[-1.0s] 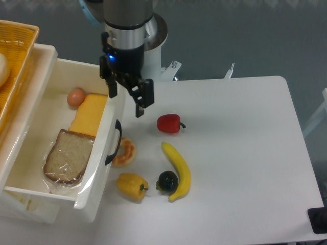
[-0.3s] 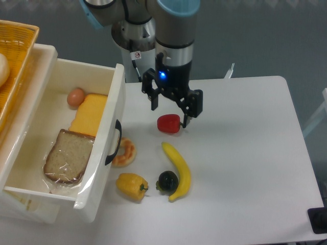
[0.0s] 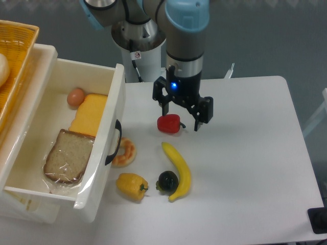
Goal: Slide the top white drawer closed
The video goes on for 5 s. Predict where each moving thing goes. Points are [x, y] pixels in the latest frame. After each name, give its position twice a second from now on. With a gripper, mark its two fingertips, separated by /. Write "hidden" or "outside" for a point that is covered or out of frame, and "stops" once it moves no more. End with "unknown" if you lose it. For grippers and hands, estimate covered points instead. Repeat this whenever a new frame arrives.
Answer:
white drawer with black handle: [67, 137] [67, 137] [67, 137] [67, 137] [67, 137] [67, 137] [67, 137] [65, 136] [58, 135] [48, 133] [41, 131]
brown egg: [76, 97] [76, 97] [76, 97] [76, 97] [76, 97] [76, 97] [76, 97] [74, 97] [68, 96] [59, 94] [52, 92]
yellow cheese slice: [90, 115] [90, 115] [90, 115] [90, 115] [90, 115] [90, 115] [90, 115] [88, 115] [81, 114] [71, 112] [64, 110]
wrapped bread slice: [69, 157] [69, 157] [69, 157] [69, 157] [69, 157] [69, 157] [69, 157] [66, 156] [59, 155] [49, 153] [41, 151]
gripper: [197, 128]/[167, 115] [203, 140]/[175, 127] [202, 146]/[172, 139] [192, 151]/[163, 149] [179, 156]/[149, 152] [169, 160]/[140, 155] [163, 162]/[134, 155] [157, 162]/[128, 155] [151, 163]/[122, 155] [140, 162]/[111, 153] [132, 162]/[103, 152]

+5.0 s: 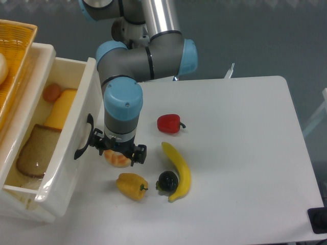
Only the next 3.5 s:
white drawer with black handle: [41, 131] [30, 129] [24, 127] [17, 126] [13, 125] stops
brown egg: [52, 92] [42, 90] hidden hidden hidden hidden hidden hidden
yellow cheese slice: [64, 110] [54, 108] hidden hidden hidden hidden hidden hidden
wrapped bread slice: [41, 151] [31, 149] hidden hidden hidden hidden hidden hidden
gripper: [132, 162]/[103, 152] [121, 161]/[92, 150] [110, 161]/[82, 149] [103, 161]/[76, 147] [101, 161]/[74, 147] [100, 162]/[73, 147] [125, 169]/[97, 154] [174, 165]/[149, 145]

